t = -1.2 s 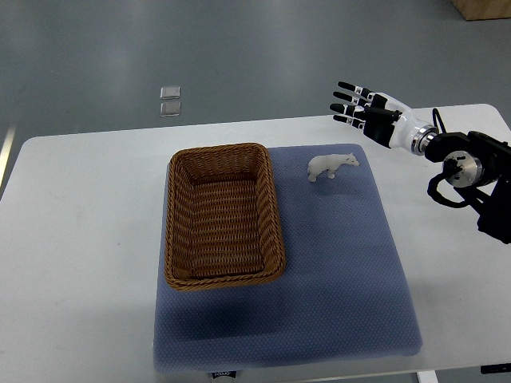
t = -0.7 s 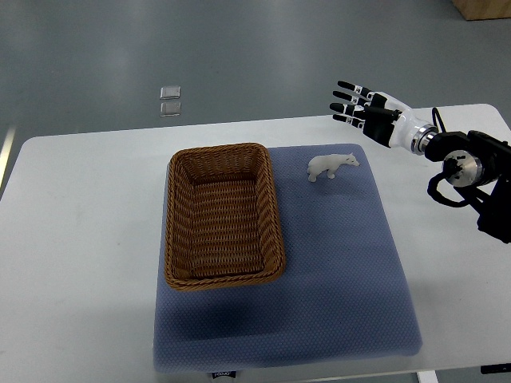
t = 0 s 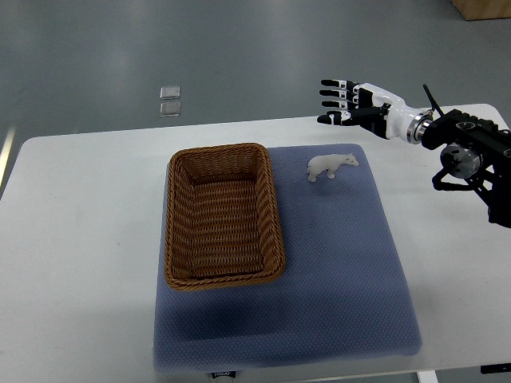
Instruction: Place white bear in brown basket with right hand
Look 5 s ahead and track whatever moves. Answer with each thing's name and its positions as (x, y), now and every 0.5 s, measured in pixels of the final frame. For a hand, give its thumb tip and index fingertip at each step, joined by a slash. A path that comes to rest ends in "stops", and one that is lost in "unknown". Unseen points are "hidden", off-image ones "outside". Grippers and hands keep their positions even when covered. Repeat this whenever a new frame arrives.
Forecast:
white toy bear: (331, 166) (331, 166) (331, 166) (331, 166) (327, 163) (311, 150) (294, 136) (268, 132) (225, 165) (215, 182) (209, 191)
right robot hand: (319, 120)/(322, 82) (320, 149)/(308, 102) (323, 170)/(302, 124) (321, 180)/(299, 137) (320, 176)/(300, 139) (303, 160)/(285, 131) (287, 145)/(270, 124) (262, 140)/(247, 125) (221, 173)/(203, 159) (215, 171)/(191, 134) (222, 155)/(198, 96)

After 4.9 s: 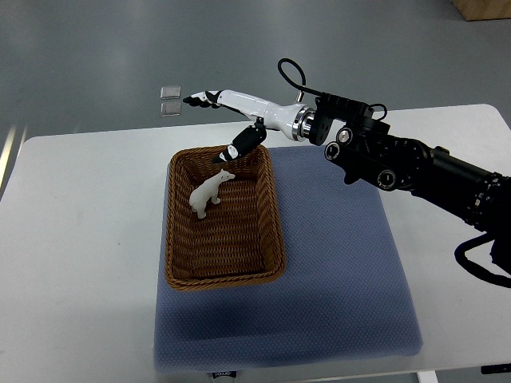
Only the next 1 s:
right robot hand: (214, 160)/(184, 101) (255, 131)/(255, 80) (303, 108)/(299, 81)

